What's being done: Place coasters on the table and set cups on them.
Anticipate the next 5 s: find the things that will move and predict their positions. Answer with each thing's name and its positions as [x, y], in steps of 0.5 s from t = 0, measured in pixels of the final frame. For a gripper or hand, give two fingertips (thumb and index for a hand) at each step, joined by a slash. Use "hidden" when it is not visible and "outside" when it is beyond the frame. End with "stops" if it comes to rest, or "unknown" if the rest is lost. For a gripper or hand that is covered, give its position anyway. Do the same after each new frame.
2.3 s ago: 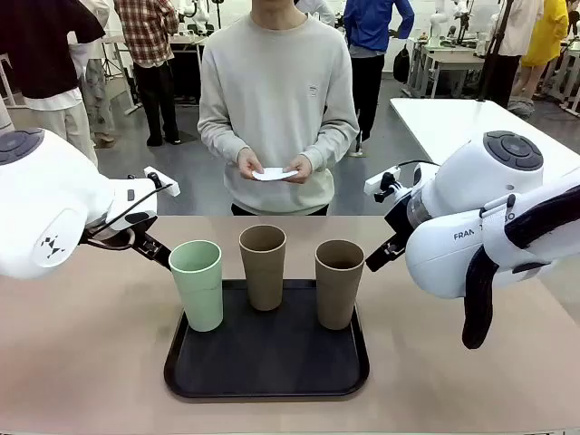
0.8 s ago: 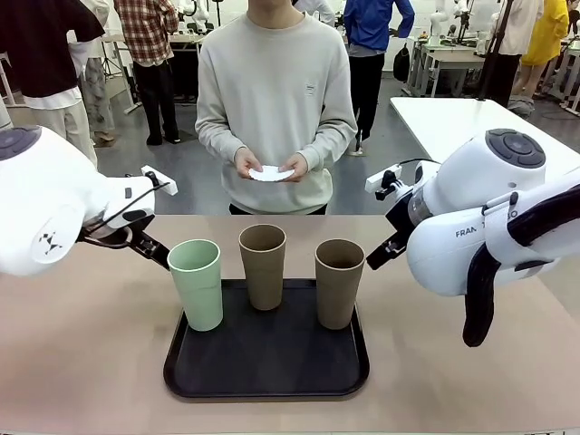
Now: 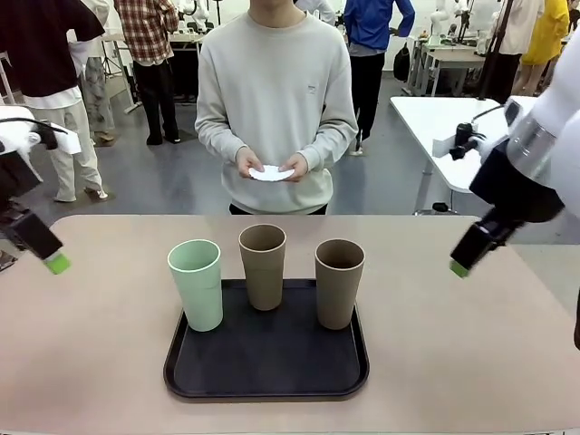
white paper coaster: [270, 173] [271, 173] [271, 173] [271, 173] [271, 174] [270, 175] [260, 183] [259, 216] [275, 247] stops
white paper coaster: [275, 173] [276, 173] [276, 173] [275, 173] [275, 174] [275, 174] [280, 175] [292, 169] [294, 164] [285, 170] [275, 174]
hand on the left: [263, 170]/[259, 178] [264, 171]/[260, 178] [264, 172]/[260, 178] [263, 172]/[259, 179] [262, 173]/[259, 179] [259, 174]/[256, 180] [247, 183]/[246, 189] [247, 211]/[242, 216] [262, 223]/[256, 228] [263, 192]/[264, 196] [260, 179]/[262, 185]
hand on the right: [280, 169]/[284, 179] [281, 169]/[284, 179] [281, 170]/[285, 179] [281, 171]/[285, 179] [282, 172]/[285, 179] [282, 173]/[283, 180] [288, 173]/[287, 180] [299, 167]/[298, 175] [302, 162]/[300, 169] [293, 167]/[291, 174] [283, 171]/[280, 178]
robot's left gripper: [63, 268]/[32, 246] [61, 258]/[30, 242] [12, 200]/[17, 225] outside outside stops
robot's right gripper: [498, 241]/[459, 269] [503, 237]/[466, 249] [541, 262]/[539, 236] outside outside stops

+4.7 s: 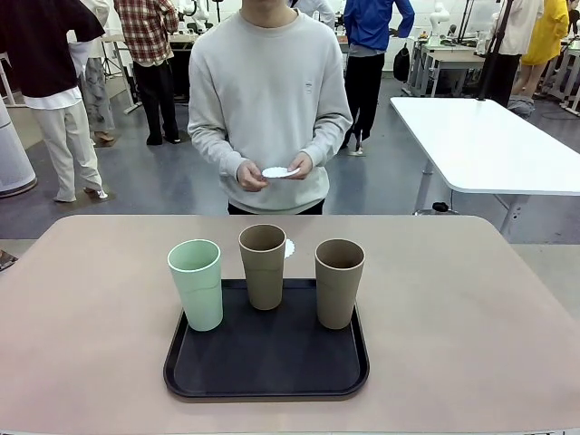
white paper coaster: [281, 172] [270, 175] [260, 178] [261, 178] [270, 176] [279, 174] stops
hand on the left: [264, 179]/[267, 184] [258, 179]/[258, 185] [252, 179]/[249, 187] [255, 178]/[251, 186] [264, 176]/[260, 185] [273, 174]/[269, 183] stops
hand on the right: [289, 169]/[287, 177] [279, 172]/[276, 179] [268, 175]/[264, 182] [269, 176]/[264, 183] [277, 176]/[272, 183] [286, 176]/[280, 183] [287, 174]/[283, 182] [287, 173]/[284, 181] stops
robot's right gripper: outside outside outside outside [535, 242]/[506, 254] [493, 276]/[477, 296] [487, 274]/[474, 294] [462, 223]/[480, 242] [433, 210]/[459, 228] [428, 228]/[437, 251] [427, 232]/[436, 256]

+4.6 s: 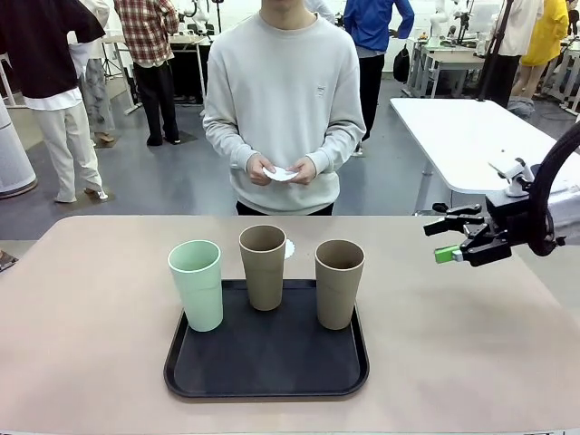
robot's right gripper: [426, 231]/[435, 255] [428, 232]/[437, 255] [408, 241]/[416, 270] [385, 255]/[391, 283] [365, 264]/[373, 292] [356, 268]/[364, 295] [350, 270]/[359, 297] [342, 280]/[352, 306] [334, 276]/[342, 303] [327, 275]/[335, 302] [324, 278]/[332, 305]

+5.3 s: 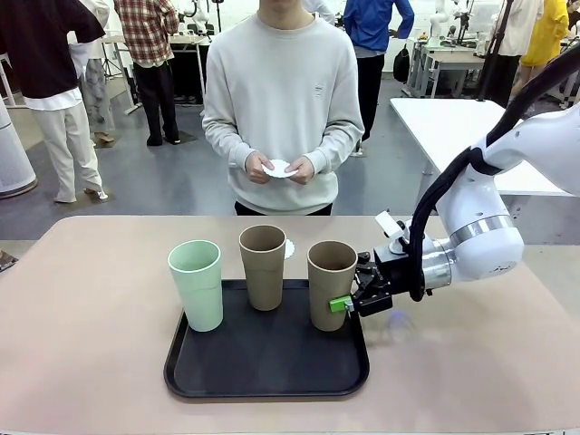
brown cup: [331, 285] [329, 282] [338, 236] [340, 204] [336, 190] [333, 175] [321, 163] [309, 167] [296, 182] [285, 196] [284, 196]
robot's right gripper: [320, 283]/[325, 301] [320, 278]/[326, 301] [326, 250]/[332, 274] [328, 186]/[334, 209] [326, 185]/[330, 207] [325, 175]/[328, 192] [311, 156]/[309, 169] [312, 162]/[311, 175] [287, 186]/[287, 201] [282, 194]/[282, 210] [281, 194]/[279, 209]

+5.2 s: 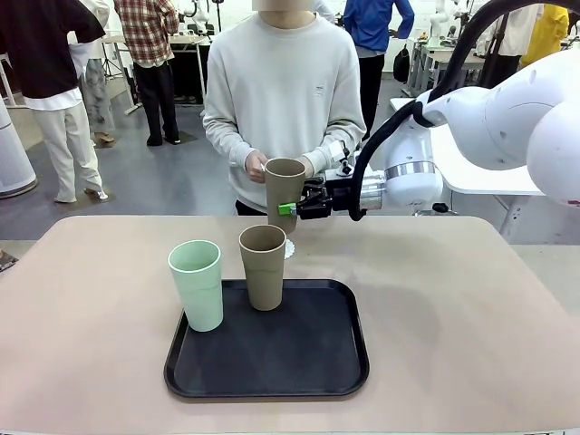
brown cup: [284, 197] [282, 209] [274, 218] stops
robot's right gripper: [281, 194]/[279, 209] [279, 205]/[279, 220] [270, 217]/[270, 234] [268, 215]/[269, 231] [268, 214]/[268, 230] [269, 213]/[269, 229] [269, 214]/[269, 230] [271, 217]/[271, 232] [273, 216]/[272, 232] stops

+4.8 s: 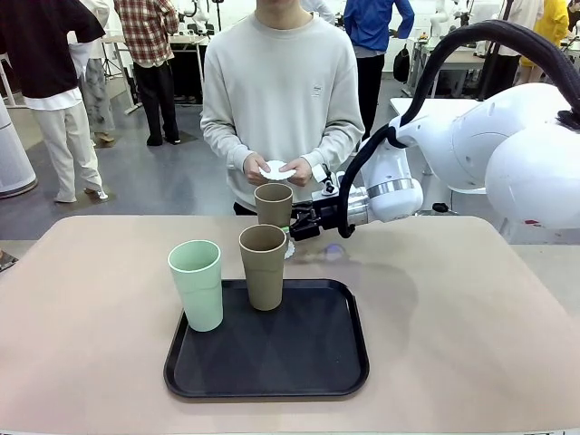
robot's right gripper: [275, 219]/[274, 234] [280, 217]/[279, 232] [290, 215]/[289, 229] [319, 221]/[313, 235] [387, 213]/[372, 236] [423, 180]/[397, 201] [419, 181]/[391, 199] [417, 178]/[390, 197] [418, 178]/[390, 197] [439, 178]/[409, 193] [556, 191]/[530, 170]

